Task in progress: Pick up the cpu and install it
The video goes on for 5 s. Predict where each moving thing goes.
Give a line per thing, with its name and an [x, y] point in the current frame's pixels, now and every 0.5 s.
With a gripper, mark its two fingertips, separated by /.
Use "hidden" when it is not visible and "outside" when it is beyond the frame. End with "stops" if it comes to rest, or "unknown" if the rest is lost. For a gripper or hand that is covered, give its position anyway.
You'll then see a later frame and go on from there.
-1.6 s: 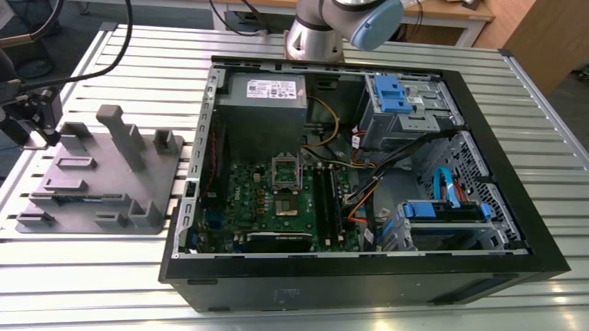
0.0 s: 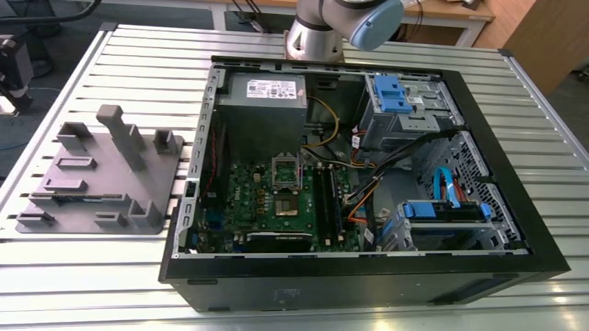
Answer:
square silver CPU chip: [5, 106] [1, 99] [0, 97] [0, 97] [0, 96] [2, 96] [9, 96] [18, 96] [29, 96] [41, 97] [54, 97]
gripper: [27, 119]/outside [18, 109]/outside [17, 108]/outside [17, 108]/outside [19, 108]/outside [24, 108]/outside [31, 108]/outside [41, 108]/[9, 108] [52, 108]/[20, 108] [64, 108]/[33, 108] [76, 108]/[45, 108]

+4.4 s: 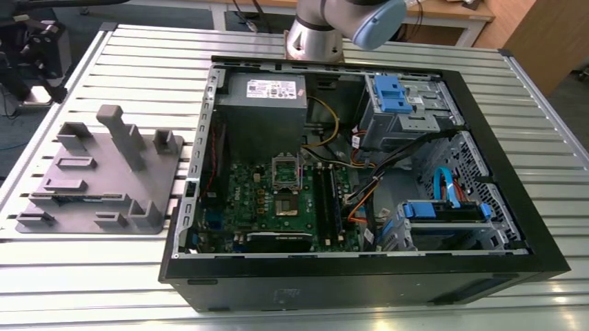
square silver CPU chip: [39, 97] [52, 97] [65, 97] [78, 98] [94, 98] [106, 99] [118, 99] [132, 99] [139, 99] [145, 99] [151, 99]
gripper: [61, 108]/[30, 108] [73, 108]/[42, 108] [86, 108]/[55, 108] [99, 108]/[68, 108] [112, 109]/[82, 108] [125, 109]/[95, 108] [138, 109]/[108, 108] [151, 109]/[121, 108] [164, 109]/[135, 108] [176, 109]/[146, 109] [177, 109]/[147, 108]

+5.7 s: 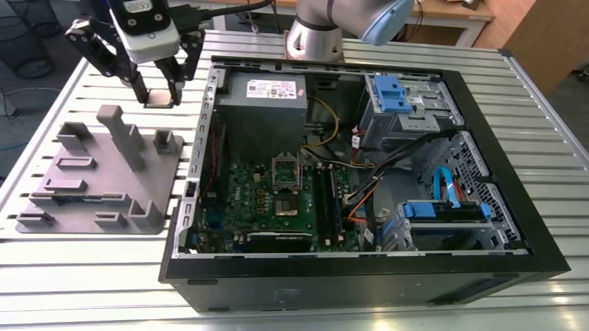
square silver CPU chip: [159, 98] [166, 99] [178, 99] [192, 99] [206, 100] [218, 101] [227, 101] [232, 101] [233, 101] stops
gripper: [177, 107]/[147, 107] [184, 107]/[154, 107] [195, 108]/[166, 107] [208, 108]/[179, 107] [221, 108]/[192, 107] [234, 108]/[205, 107] [244, 108]/[215, 107] [249, 108]/[221, 108] stops

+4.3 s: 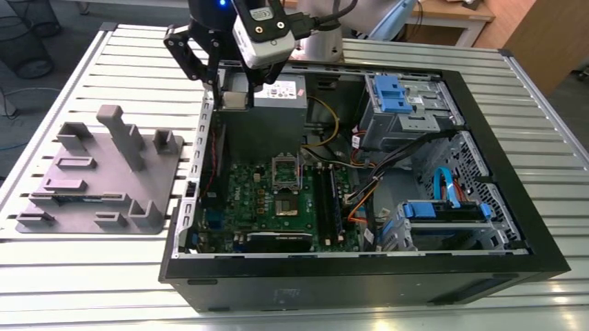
square silver CPU chip: [234, 101] [236, 101] [241, 101] [252, 102] [260, 102] [266, 103] [272, 103] [275, 103] [275, 105] [275, 107] [275, 110]
gripper: [251, 108]/[223, 108] [252, 108]/[223, 108] [257, 108]/[228, 108] [266, 109]/[238, 108] [278, 109]/[250, 108] [288, 109]/[260, 109] [291, 109]/[263, 109] [291, 109]/[263, 109] [291, 110]/[263, 109] [291, 112]/[263, 112] [291, 116]/[263, 116]

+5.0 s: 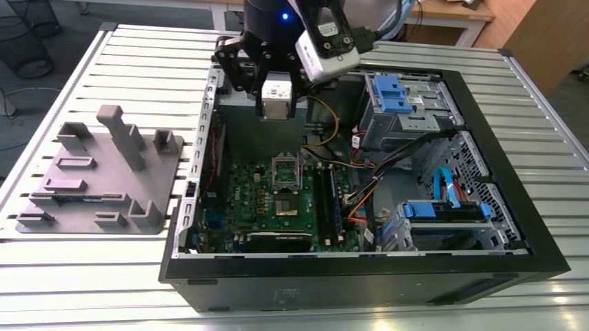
square silver CPU chip: [275, 110] [275, 116] [275, 120] [275, 121] [275, 123] [275, 125] [278, 129] [280, 134] [283, 139] [285, 143] [285, 147]
gripper: [291, 116]/[263, 116] [292, 121]/[263, 121] [292, 126]/[263, 125] [292, 128]/[263, 128] [292, 128]/[263, 128] [292, 130]/[263, 130] [294, 134]/[265, 134] [297, 139]/[269, 139] [300, 144]/[273, 143] [302, 148]/[275, 148] [302, 152]/[275, 152]

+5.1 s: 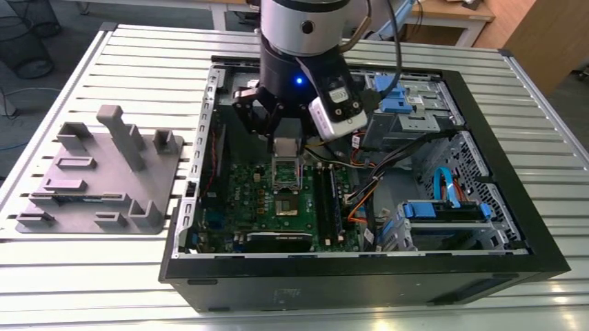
square silver CPU chip: [285, 148] [287, 152] [288, 155] [289, 157] [289, 159] [289, 161] [288, 162] [288, 164] [288, 166] stops
gripper: [302, 153]/[275, 153] [302, 157]/[276, 157] [305, 160]/[279, 160] [305, 162]/[279, 162] [305, 163]/[279, 163] [305, 165]/[279, 165] [304, 168]/[279, 168] [304, 169]/[279, 169] [304, 171]/[279, 171] [304, 174]/[279, 174] [304, 177]/[279, 177]

